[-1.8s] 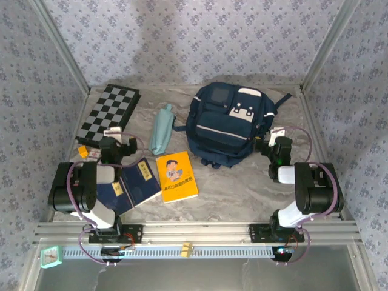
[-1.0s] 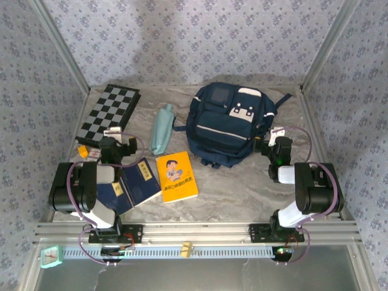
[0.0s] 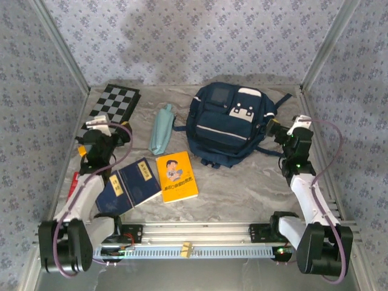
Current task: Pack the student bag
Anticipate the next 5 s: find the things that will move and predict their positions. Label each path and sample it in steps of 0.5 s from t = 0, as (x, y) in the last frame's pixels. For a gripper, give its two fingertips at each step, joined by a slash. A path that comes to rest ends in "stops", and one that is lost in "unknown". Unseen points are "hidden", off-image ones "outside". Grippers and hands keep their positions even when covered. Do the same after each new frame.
navy blue backpack: (229, 123) (229, 123) (229, 123) (226, 122) (217, 117) (215, 116) (221, 117) (229, 118) (237, 119) (241, 120) (237, 120)
robot's left gripper: (103, 128)/(125, 124) (99, 143)/(115, 130) (137, 147)/(155, 139) (156, 150)/(174, 144) (158, 143)/(176, 138) (179, 148)/(197, 145) (191, 150)/(209, 148) (191, 141)/(209, 139) (194, 120)/(211, 119) (192, 129)/(211, 132) (221, 159)/(231, 165)
robot's right gripper: (275, 121)/(297, 128) (263, 137)/(279, 148) (238, 149)/(252, 157) (234, 150)/(239, 153) (210, 142)/(218, 146) (250, 130)/(262, 142) (247, 126)/(254, 133) (251, 130)/(252, 130) (252, 143)/(252, 143) stops

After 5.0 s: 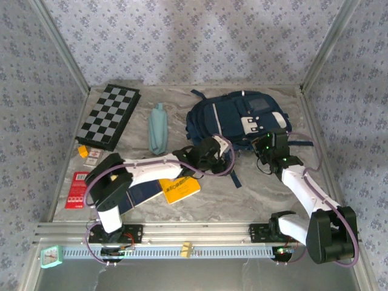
navy blue backpack: (237, 120) (238, 120) (238, 119) (238, 118) (238, 117) (238, 116) (238, 116) (237, 115) (238, 117) (231, 120) (224, 121)
robot's left gripper: (221, 159)/(231, 165) (235, 154)/(243, 160) (239, 150)/(239, 150) (224, 149)/(225, 149) (219, 150)/(219, 150) (223, 149)/(223, 149) (223, 150)/(224, 150) (224, 150)/(224, 150) (216, 150)/(216, 150) (223, 154)/(223, 154) (229, 155)/(230, 155)
robot's right gripper: (254, 143)/(254, 143) (254, 143)/(254, 143) (255, 142)/(255, 142) (259, 141)/(259, 141) (267, 132)/(267, 132) (268, 122)/(272, 131) (249, 134)/(256, 149) (239, 138)/(241, 145) (244, 143)/(245, 144) (254, 130)/(254, 130) (251, 130)/(259, 140)

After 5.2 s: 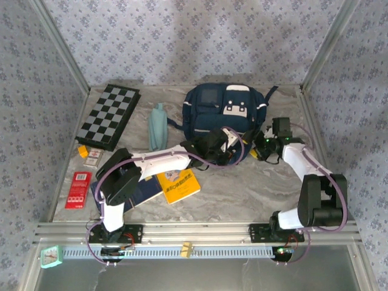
navy blue backpack: (223, 121) (224, 121) (230, 123) (232, 123) (231, 122) (231, 120) (230, 119) (229, 118) stops
robot's left gripper: (230, 155)/(230, 155) (230, 154)/(230, 154) (205, 153)/(206, 153) (210, 151)/(210, 151) (209, 150)/(209, 150) (197, 137)/(197, 137) (188, 125)/(188, 125) (183, 122)/(189, 122) (172, 138)/(183, 138) (158, 164)/(171, 161) (156, 175)/(168, 170)
robot's right gripper: (243, 140)/(250, 151) (244, 146)/(245, 146) (259, 142)/(260, 143) (239, 140)/(247, 152) (231, 147)/(233, 151) (238, 143)/(238, 144) (238, 143)/(239, 144) (225, 140)/(227, 144) (222, 146)/(233, 153) (195, 171)/(208, 170) (189, 179)/(200, 177)

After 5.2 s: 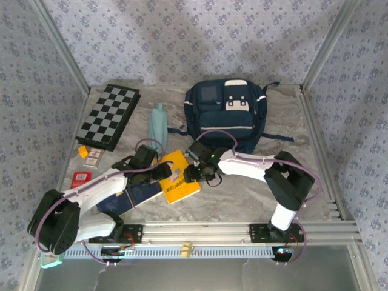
yellow cartoon book: (176, 176) (183, 174) (185, 173) (185, 173) (184, 172) (184, 172) (188, 166) (191, 144) (187, 123) (186, 116) (189, 113)
dark blue book with yellow label: (141, 182) (149, 177) (152, 175) stops
robot's left gripper: (156, 178)/(168, 173) (165, 176)/(177, 171) (168, 173)/(180, 169) (168, 172)/(180, 169) (168, 172)/(180, 169) (168, 172)/(180, 169) (164, 162)/(177, 157) (159, 145)/(171, 137) (171, 135)/(178, 127) (175, 129)/(177, 127) (179, 126)/(180, 125)
robot's right gripper: (188, 179)/(199, 178) (192, 180)/(203, 180) (196, 176)/(208, 177) (192, 178)/(204, 178) (193, 175)/(202, 176) (196, 175)/(198, 175) (196, 170)/(196, 170) (202, 147)/(202, 147) (200, 126)/(200, 126) (201, 123)/(201, 123) (207, 126)/(215, 132)

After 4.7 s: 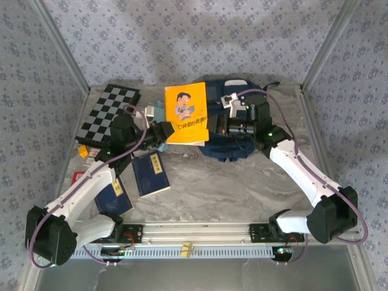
yellow cartoon book: (187, 114) (191, 112) (195, 110) (197, 110) (202, 115) (244, 129) (253, 132) (263, 135) (272, 138) stops
robot's left gripper: (177, 128)/(178, 127) (184, 126)/(185, 125) (187, 120)/(188, 119) (187, 123)/(188, 122) (184, 127)/(189, 125) (192, 129)/(202, 135) (212, 126)/(221, 138) (226, 137)/(229, 143) (228, 134)/(230, 138) (230, 142)/(233, 147) (226, 136)/(229, 140)
robot's right gripper: (202, 124)/(204, 125) (205, 127)/(213, 134) (200, 120)/(206, 129) (207, 123)/(209, 126) (214, 129)/(215, 130) (249, 140)/(250, 141) (268, 148)/(269, 149) (273, 148)/(274, 149) stops

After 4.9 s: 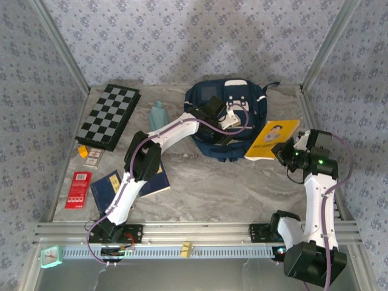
yellow cartoon book: (272, 140) (272, 140) (272, 140) (273, 140) (275, 141) (252, 139) (238, 126) (233, 120) (230, 119) (228, 117) (226, 116)
robot's left gripper: (227, 137)/(230, 141) (228, 141)/(231, 145) (226, 140)/(228, 142) (227, 141)/(227, 141) (227, 124)/(227, 124) (232, 112)/(232, 112) (230, 104)/(231, 105) (230, 103)/(230, 104) (228, 104)/(228, 104) (225, 103)/(226, 103) (220, 102)/(220, 102)
robot's right gripper: (272, 150)/(273, 151) (273, 150)/(273, 151) (273, 150)/(274, 151) (273, 150)/(274, 151) (276, 152)/(277, 153) (255, 149)/(256, 150) (239, 132)/(240, 133) (228, 128)/(228, 129) (236, 133)/(242, 137) (228, 143)/(228, 143) (236, 134)/(236, 134)

